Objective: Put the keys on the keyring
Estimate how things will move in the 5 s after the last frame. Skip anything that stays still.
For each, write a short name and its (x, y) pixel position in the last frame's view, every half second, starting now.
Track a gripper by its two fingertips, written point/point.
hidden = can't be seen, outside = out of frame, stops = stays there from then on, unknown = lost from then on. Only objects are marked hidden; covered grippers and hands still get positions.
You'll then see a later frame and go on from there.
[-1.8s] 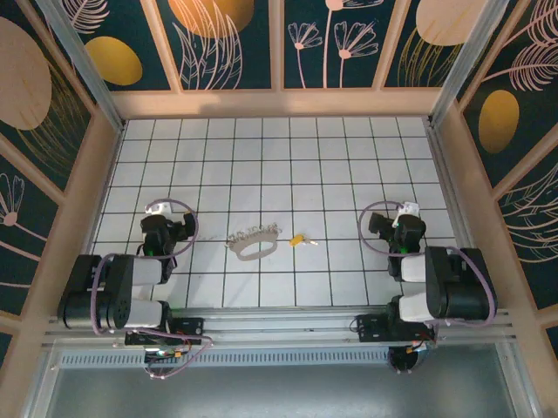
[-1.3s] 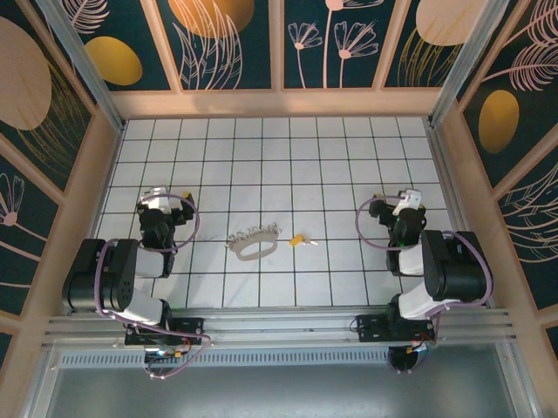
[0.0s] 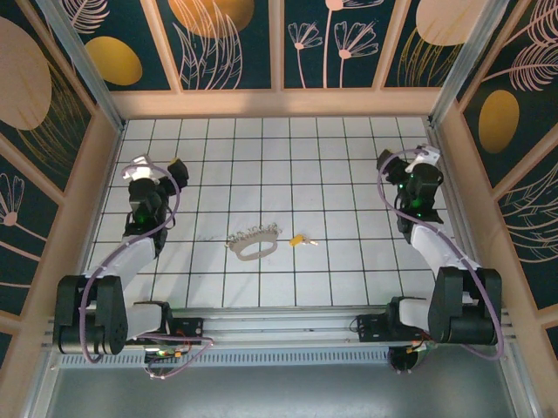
robot's left gripper: (149, 172)/(175, 161) (204, 193)/(225, 184) (220, 216)/(240, 206) (227, 220)/(247, 210) (231, 221)/(251, 212) (235, 224)/(255, 215) stops
robot's right gripper: (389, 151)/(412, 161) (308, 194)/(322, 192) (285, 221)/(293, 218) (276, 228)/(284, 223) (277, 228)/(286, 223) (279, 225)/(288, 220) (275, 230)/(283, 225) (275, 232)/(281, 227) stops

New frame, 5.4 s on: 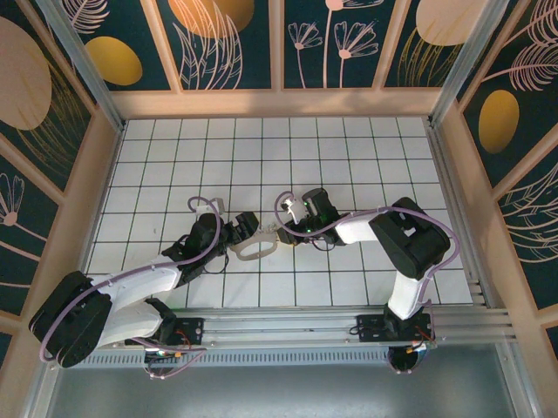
metal keyring holder with rings: (254, 242) (256, 240) (263, 233) (287, 207) (288, 201) (298, 199) (295, 199) (291, 201) stops
robot's left gripper: (234, 227)/(254, 217) (234, 226)/(254, 217) (235, 213)/(257, 204) (255, 182)/(273, 182) (276, 171)/(280, 173) (287, 175)/(288, 177) (288, 174)/(290, 178) (285, 171)/(289, 177) (288, 173)/(291, 178) stops
robot's right gripper: (278, 234)/(282, 231) (280, 232)/(280, 232) (284, 219)/(284, 219) (292, 190)/(292, 189) (300, 177)/(300, 177) (296, 176)/(296, 176) (294, 178)/(294, 177) stops

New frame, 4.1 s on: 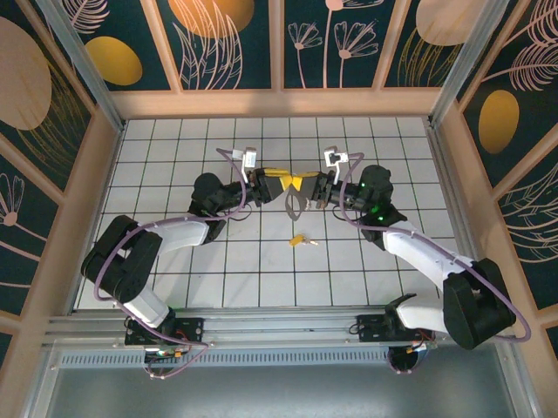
robot's left gripper: (289, 174)/(291, 178) (290, 173)/(291, 176) (290, 177)/(291, 179) (291, 178)/(291, 178) (294, 179)/(294, 179) (297, 180)/(297, 180) (299, 181)/(299, 182) (299, 183)/(299, 183) (298, 179)/(299, 181) (281, 157)/(287, 163) (285, 160)/(289, 165)
robot's right gripper: (294, 179)/(294, 179) (292, 180)/(292, 180) (292, 180)/(292, 180) (293, 180)/(295, 178) (320, 176)/(326, 171) (307, 187)/(311, 182) (306, 184)/(309, 180) (302, 182)/(302, 182) (302, 181)/(302, 181) (309, 170)/(309, 170) (304, 165)/(304, 165)

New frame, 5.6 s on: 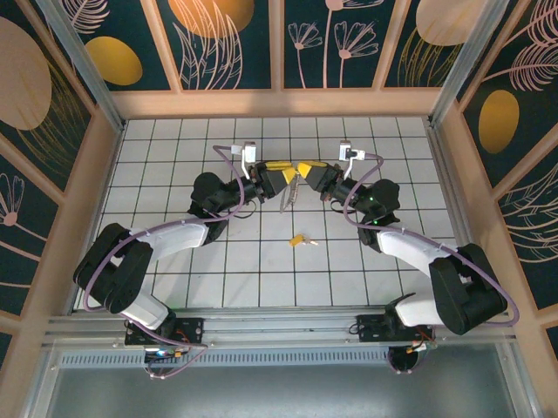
metal keyring holder with rings: (289, 192) (291, 195) (296, 198) (305, 202) (305, 206) (304, 200) (305, 194) (303, 193) (303, 194) (307, 198) (309, 208)
robot's left gripper: (292, 166)/(294, 171) (294, 168)/(294, 168) (299, 173)/(300, 173) (305, 178)/(305, 178) (306, 183)/(306, 183) (298, 171)/(303, 179) (293, 162)/(297, 166) (300, 165)/(302, 169) (304, 168)/(305, 169) (309, 172)/(309, 172) (315, 180)/(315, 180)
robot's right gripper: (300, 164)/(300, 164) (300, 164)/(300, 164) (325, 164)/(329, 159) (317, 179)/(320, 173) (310, 182)/(312, 178) (312, 177)/(312, 177) (314, 169)/(314, 169) (308, 170)/(308, 170) (309, 169)/(309, 169) (329, 165)/(332, 161) (322, 179)/(324, 174)

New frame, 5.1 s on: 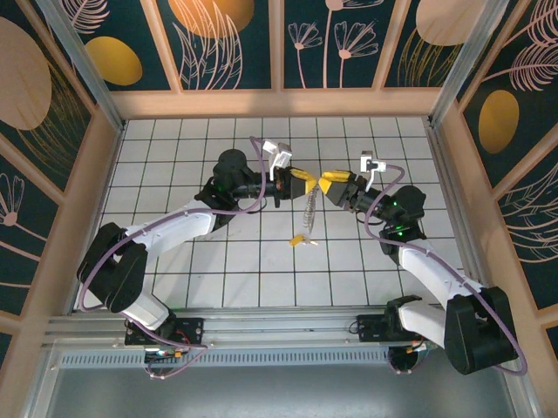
metal keyring holder with rings: (310, 210) (315, 206) (307, 206) (310, 202) (314, 192) (312, 188) (312, 189) (315, 191) (316, 194) (317, 201) (315, 202)
robot's left gripper: (316, 181)/(316, 181) (315, 182)/(315, 182) (313, 179)/(313, 179) (304, 161)/(312, 172) (304, 159)/(307, 163) (308, 162)/(310, 165) (312, 166)/(313, 168) (312, 166)/(312, 166) (315, 169)/(315, 169) (319, 175)/(319, 175) (320, 176)/(320, 176)
robot's right gripper: (321, 179)/(324, 175) (319, 180)/(320, 177) (316, 178)/(316, 178) (319, 172)/(319, 172) (324, 165)/(324, 165) (321, 165)/(321, 164) (320, 164)/(320, 164) (320, 164)/(320, 164) (336, 166)/(340, 162) (328, 177)/(330, 173) (324, 178)/(325, 176)

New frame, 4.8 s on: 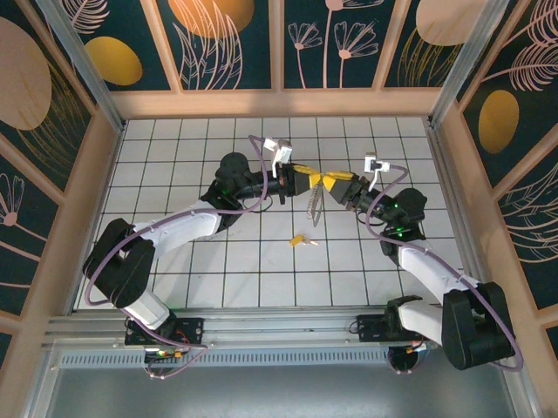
metal keyring holder with rings: (316, 204) (315, 199) (314, 195) (313, 192) (310, 190) (310, 191) (310, 192) (320, 192) stops
robot's left gripper: (319, 176)/(320, 176) (318, 174)/(318, 175) (301, 165)/(308, 171) (305, 164)/(307, 166) (308, 164)/(310, 166) (310, 165)/(312, 167) (312, 167)/(313, 168) (318, 167)/(318, 168) (329, 172)/(329, 172) (328, 174)/(328, 174) (322, 165)/(327, 171)
robot's right gripper: (325, 177)/(327, 175) (322, 177)/(323, 177) (327, 171)/(327, 171) (321, 170)/(321, 170) (318, 170)/(318, 170) (317, 170)/(317, 170) (316, 169)/(316, 169) (335, 165)/(338, 162) (338, 172)/(341, 169) (331, 175)/(333, 173) (331, 171)/(331, 171)

